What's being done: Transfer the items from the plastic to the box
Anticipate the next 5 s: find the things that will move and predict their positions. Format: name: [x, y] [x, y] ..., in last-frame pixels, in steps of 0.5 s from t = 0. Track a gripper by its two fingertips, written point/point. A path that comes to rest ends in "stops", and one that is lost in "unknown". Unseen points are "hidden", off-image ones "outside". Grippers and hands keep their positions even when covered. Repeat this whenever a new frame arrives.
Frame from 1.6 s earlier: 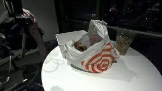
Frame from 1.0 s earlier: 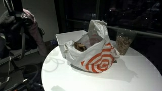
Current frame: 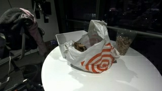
brown plush animal: [80, 49] [80, 49] [80, 49] [80, 49] [80, 49] [81, 49] [74, 36] [70, 28] [68, 23] [70, 30] [73, 37]
gripper: [47, 23]/[39, 19] [70, 33]/[63, 29] [78, 45]/[72, 42] [80, 51]/[75, 48] [82, 54]/[79, 52] [79, 52]/[79, 51] [73, 38]/[73, 38] [69, 19]/[68, 19] [68, 19]/[67, 19] [70, 27]/[69, 27] [72, 32]/[68, 32]

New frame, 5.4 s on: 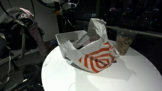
white plastic bag with red bullseye: [91, 50] [91, 50] [91, 50] [91, 50] [92, 52] [92, 52] [93, 52] [93, 54] [94, 54] [93, 54] [93, 52]
gripper: [74, 29]/[68, 28] [78, 36]/[73, 34] [76, 38]/[71, 35] [89, 45]/[85, 41] [92, 51]/[87, 47] [92, 53]/[87, 49] [95, 54]/[92, 49] [97, 59]/[95, 54] [98, 60]/[98, 56] [98, 58]/[98, 57] [95, 50]/[95, 50]

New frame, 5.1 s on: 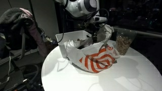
purple checkered cloth: hidden [92, 41] [91, 23] [81, 14] [80, 21] [78, 30] [77, 42] stops
white plastic bag with red bullseye: [92, 52] [92, 49] [93, 48] [92, 48] [92, 48] [93, 48] [93, 48] [93, 48] [93, 49] [94, 51] [95, 52]
gripper: [95, 48]/[95, 48] [99, 32]/[99, 32] [98, 4]/[98, 5] outside outside [79, 17]/[79, 17] [84, 20]/[81, 20] [90, 31]/[86, 30] [88, 43]/[86, 41] [89, 49]/[86, 45] [92, 50]/[89, 46]

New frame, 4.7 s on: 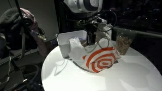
white plastic bag with red bullseye: [94, 51] [95, 52] [95, 54] [96, 54] [97, 55] [97, 54] [96, 52] [91, 52] [89, 53] [88, 55] [89, 56]
gripper: [91, 49]/[88, 45] [93, 52]/[92, 48] [99, 55]/[98, 50] [101, 59]/[101, 54] [103, 60]/[103, 56] [103, 59]/[103, 58] [103, 52]/[103, 52] [96, 45]/[96, 45] [94, 47]/[94, 46] [96, 52]/[96, 51] [96, 55]/[97, 52]

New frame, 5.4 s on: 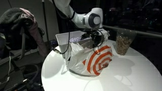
gripper: [96, 55]/[97, 51] [97, 56]/[99, 52] [95, 54]/[98, 49] [90, 57]/[93, 52] [91, 58]/[94, 53] [96, 60]/[99, 56] [96, 61]/[100, 57] [100, 63]/[103, 59] [101, 61]/[102, 60] [102, 57]/[102, 57] [97, 52]/[97, 52]

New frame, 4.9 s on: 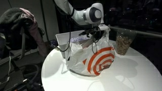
red plush fruit with green leaves: hidden hidden [88, 39] [85, 24] [77, 22] [74, 33] hidden hidden hidden hidden hidden
gripper: [100, 53]/[100, 53] [91, 51]/[91, 51] [88, 44]/[88, 44] [85, 23]/[85, 23] [77, 21]/[77, 21] [75, 31]/[74, 31] [76, 32]/[74, 30] [84, 38]/[82, 34] [86, 50]/[85, 45] [82, 58]/[85, 52] [88, 65]/[92, 59]

